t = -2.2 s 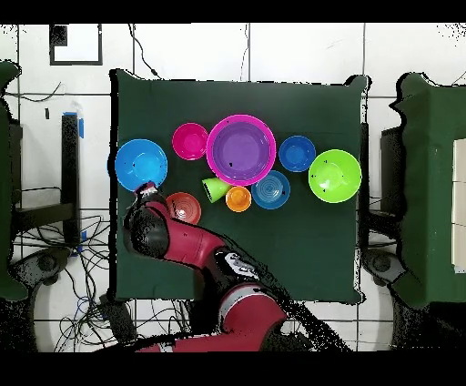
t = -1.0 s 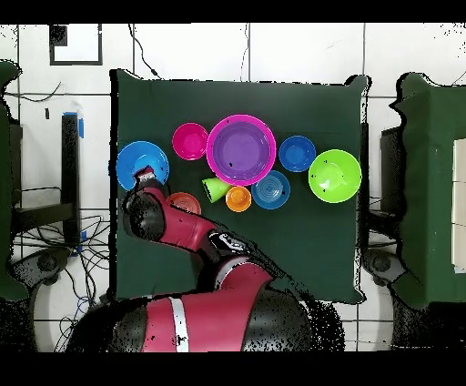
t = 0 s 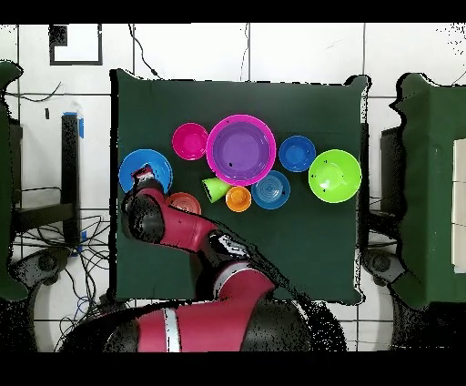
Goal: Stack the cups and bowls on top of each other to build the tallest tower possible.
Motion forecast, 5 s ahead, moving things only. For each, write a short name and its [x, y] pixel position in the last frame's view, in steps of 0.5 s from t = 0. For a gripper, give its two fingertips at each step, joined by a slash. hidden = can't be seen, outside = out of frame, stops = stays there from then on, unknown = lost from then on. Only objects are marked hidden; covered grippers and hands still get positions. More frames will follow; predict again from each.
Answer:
gripper: [148, 165]/[155, 177] [139, 162]/[146, 174] [149, 162]/[155, 175] [155, 178]/[160, 192] [150, 196]/[152, 209] [154, 199]/[155, 213] [157, 199]/[158, 213] [160, 191]/[161, 205] [164, 185]/[164, 199] [164, 177]/[165, 191] [156, 175]/[157, 189]

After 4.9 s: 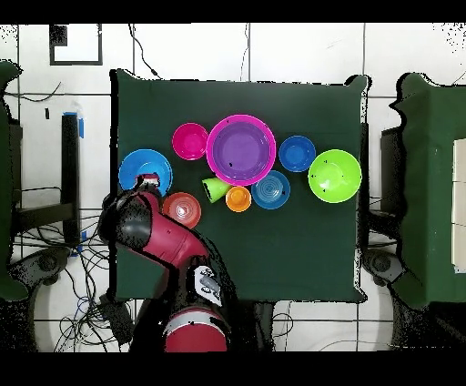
gripper: [158, 175]/[159, 189] [150, 174]/[151, 188] [148, 174]/[149, 187] [151, 175]/[153, 188] [146, 166]/[148, 179] [140, 161]/[143, 174] [138, 168]/[140, 181] [143, 178]/[145, 191] [151, 186]/[153, 199] [154, 194]/[156, 207] [154, 201]/[156, 214]

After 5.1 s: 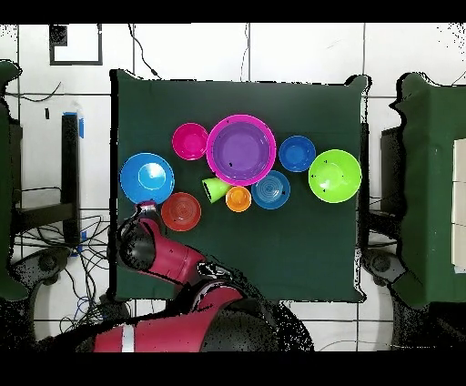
light blue bowl: [147, 179] [144, 186] [145, 189] [147, 185] [149, 178] [150, 173] [158, 167] [171, 171] [175, 177] [186, 179] [211, 186]
gripper: [154, 202]/[157, 215] [155, 207]/[156, 216] [149, 210]/[149, 210] [153, 208]/[153, 208] [156, 201]/[156, 201] [157, 196]/[157, 196] [166, 191]/[166, 191] [180, 196]/[180, 196] [189, 204]/[189, 204] [203, 205]/[203, 205] [228, 215]/[228, 215]

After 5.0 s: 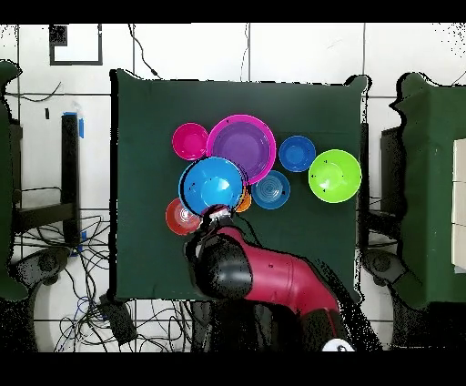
light blue bowl: [211, 186] [220, 186] [209, 163] [220, 147] [239, 130] [251, 115] [247, 106] [236, 107] [235, 111] [240, 118] [244, 133]
gripper: [225, 213]/[225, 213] [236, 212]/[236, 212] [229, 190]/[229, 190] [238, 170]/[238, 170] [260, 154]/[260, 154] [270, 137]/[270, 137] [268, 126]/[268, 126] [255, 127]/[255, 127] [253, 132]/[253, 132] [260, 139]/[260, 139] [266, 147]/[266, 147]

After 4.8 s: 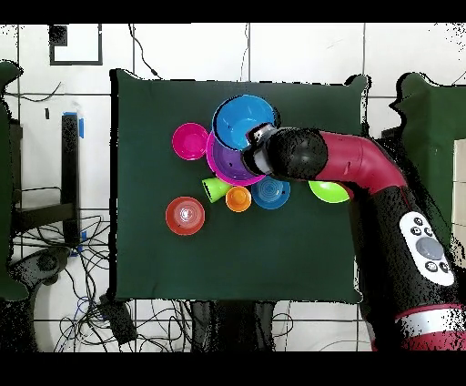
light blue bowl: [245, 123] [243, 149] stops
gripper: [265, 146]/[265, 146] [261, 142]/[269, 156] [259, 142]/[266, 156] [257, 142]/[264, 156] [255, 141]/[263, 155] [246, 139]/[254, 152] [220, 144]/[230, 156] [221, 159]/[230, 171] [244, 171]/[252, 183] [254, 172]/[261, 185] [250, 173]/[257, 185]

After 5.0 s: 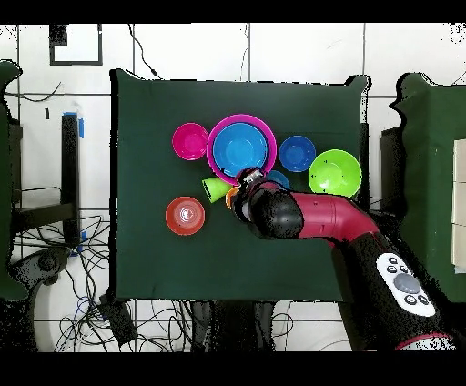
gripper: [251, 172]/[258, 184] [246, 173]/[254, 185] [244, 175]/[251, 187] [240, 175]/[248, 186] [224, 175]/[232, 186] [195, 182]/[203, 193] [185, 182]/[193, 194] [190, 184]/[198, 196] [184, 187]/[190, 199] [174, 186]/[180, 198] [176, 189]/[181, 200]

